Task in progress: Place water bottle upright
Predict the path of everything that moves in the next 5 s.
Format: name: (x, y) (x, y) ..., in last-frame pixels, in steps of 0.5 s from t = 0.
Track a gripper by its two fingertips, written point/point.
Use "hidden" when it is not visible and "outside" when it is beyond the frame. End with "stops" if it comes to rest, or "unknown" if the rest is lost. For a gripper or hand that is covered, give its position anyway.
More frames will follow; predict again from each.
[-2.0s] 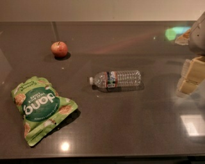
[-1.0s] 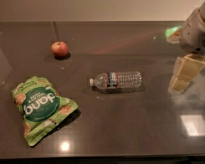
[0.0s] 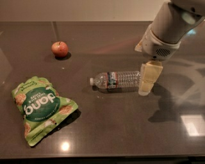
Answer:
clear plastic water bottle: (117, 80) (116, 79) (116, 79) (116, 79) (116, 79) (116, 79) (116, 79) (116, 78) (116, 74) (115, 63) (115, 56)
robot gripper: (143, 94)/(136, 49) (136, 94)/(130, 53) (131, 93)/(126, 55) (127, 93)/(121, 57) (120, 94)/(115, 59) (115, 96)/(110, 62) (112, 96)/(107, 67) (109, 88)/(107, 70) (109, 82)/(107, 66) (108, 71)/(106, 56) (107, 62)/(106, 48)

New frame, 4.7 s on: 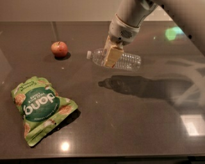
clear plastic water bottle: (115, 60) (115, 54) (114, 49) (115, 44) (119, 43) (123, 43) (126, 44) (129, 46) (131, 50) (131, 53) (132, 56)
robot gripper: (107, 67)/(106, 53) (106, 59)/(107, 46) (105, 52)/(107, 40) (106, 46)/(109, 35) (109, 43)/(112, 32) (113, 43)/(116, 33) (118, 43)/(120, 33) (122, 45)/(125, 36) (124, 49)/(127, 40) (125, 52)/(128, 43) (126, 55)/(130, 46)

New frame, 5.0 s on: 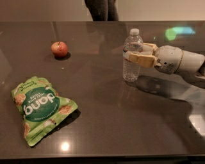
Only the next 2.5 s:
clear plastic water bottle: (132, 56) (133, 57) (134, 59) stops
robot gripper: (126, 55)/(130, 46) (127, 57)/(131, 47) (128, 58)/(132, 48) (129, 61)/(135, 48) (131, 69)/(139, 45) (132, 74)/(142, 42)

